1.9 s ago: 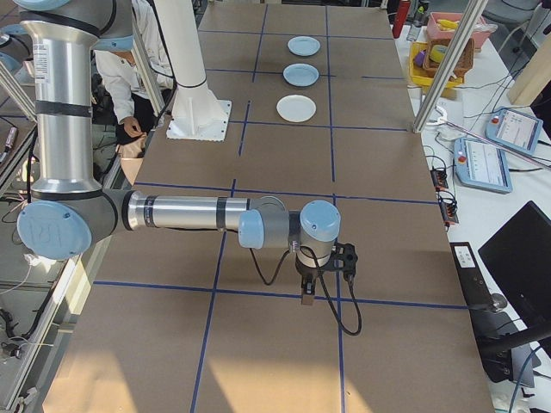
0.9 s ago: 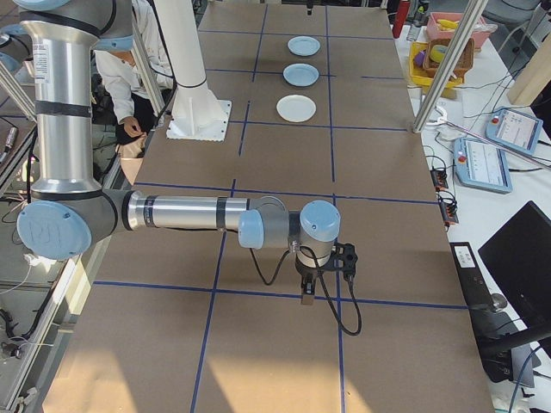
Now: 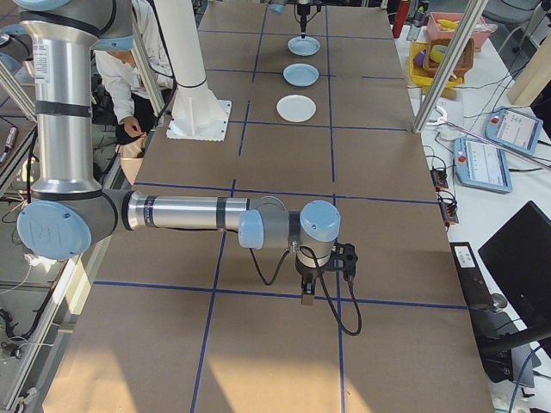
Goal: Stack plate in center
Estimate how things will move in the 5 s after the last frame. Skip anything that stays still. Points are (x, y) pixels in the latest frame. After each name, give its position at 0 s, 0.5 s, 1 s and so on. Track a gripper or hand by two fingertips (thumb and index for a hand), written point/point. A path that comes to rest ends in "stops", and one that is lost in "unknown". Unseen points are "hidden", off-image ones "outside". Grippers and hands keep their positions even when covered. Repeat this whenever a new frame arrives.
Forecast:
light blue plate: (304, 46) (304, 46) (304, 46) (303, 45) (303, 45) (303, 55) (303, 66) (302, 72) stops
left gripper: (303, 39)/(303, 36) (303, 39)/(303, 37) (303, 39)/(303, 37) (303, 37)/(303, 36) (302, 36)/(302, 34) (301, 46)/(301, 44) (300, 56)/(300, 54) (303, 60)/(300, 58) (301, 75)/(296, 72) (296, 94)/(291, 90) (292, 97)/(290, 94)

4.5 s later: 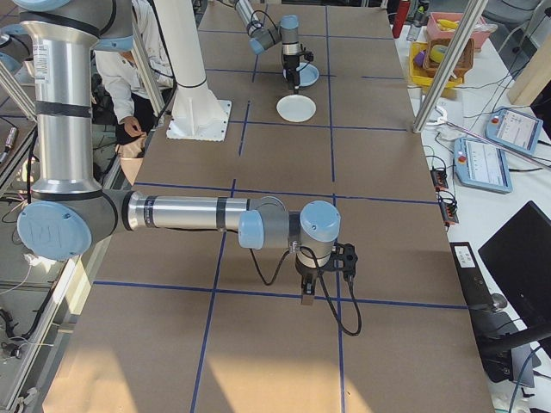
white plate: (296, 108) (296, 108) (296, 107) (297, 98) (298, 89) (299, 80) (300, 72) stops
left gripper: (296, 94)/(291, 89) (293, 97)/(290, 94) (290, 99)/(289, 97) (293, 89)/(291, 87) (296, 79)/(294, 77) (298, 68)/(297, 66) (300, 58)/(300, 56) (304, 51)/(304, 49) (309, 45)/(309, 44) (315, 27)/(315, 26) outside
hand on the right: outside outside (116, 71)/(108, 74) (118, 70)/(111, 72) (120, 72)/(113, 75) (122, 78)/(115, 83) (124, 83)/(117, 90) (129, 97)/(123, 105) (134, 113)/(131, 122) (135, 117)/(132, 126) (135, 118)/(131, 127)

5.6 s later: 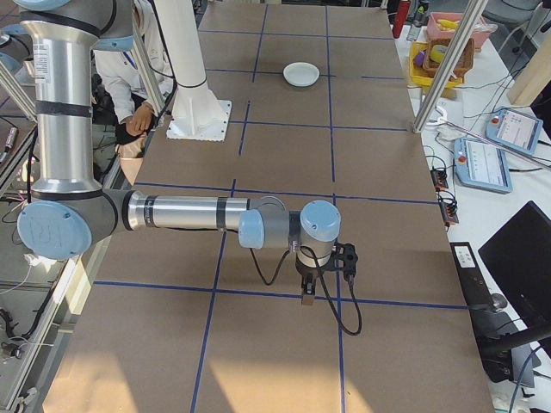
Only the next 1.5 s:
hand on the left: (139, 127)/(139, 133) (139, 120)/(142, 127) (140, 113)/(144, 120) (140, 106)/(146, 114)
hand on the right: (134, 119)/(131, 128) (136, 115)/(132, 124) (138, 111)/(133, 120) (139, 108)/(134, 115)

